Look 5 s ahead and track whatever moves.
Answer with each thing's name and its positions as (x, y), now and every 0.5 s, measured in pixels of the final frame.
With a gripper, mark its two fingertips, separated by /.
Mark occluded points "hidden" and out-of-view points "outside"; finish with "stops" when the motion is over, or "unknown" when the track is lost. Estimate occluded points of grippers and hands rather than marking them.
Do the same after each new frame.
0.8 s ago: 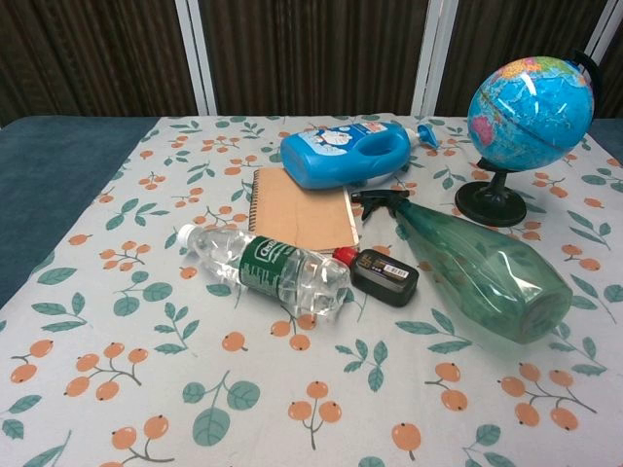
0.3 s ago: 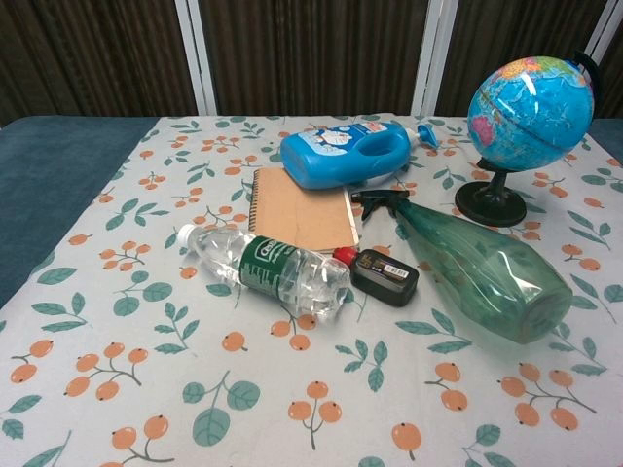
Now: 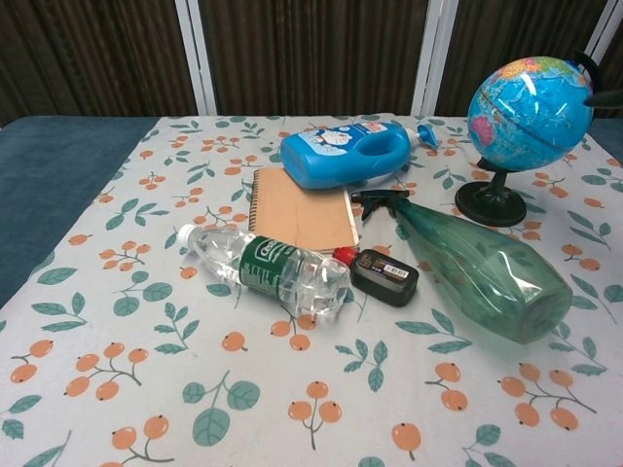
blue globe on black stand: (525, 129) (525, 129) (524, 126) (521, 122) (516, 127) (521, 129) (524, 129) (525, 128) (524, 121) (516, 120) (515, 125)
black robot gripper: (584, 102)/(621, 0) (540, 103)/(572, 0) (539, 104)/(561, 0) (571, 118)/(570, 2) (578, 124)/(561, 32) (606, 118)/(584, 21) (586, 108)/(590, 7) (531, 101)/(560, 0) (540, 109)/(544, 2) (558, 124)/(543, 24) (566, 134)/(547, 44)

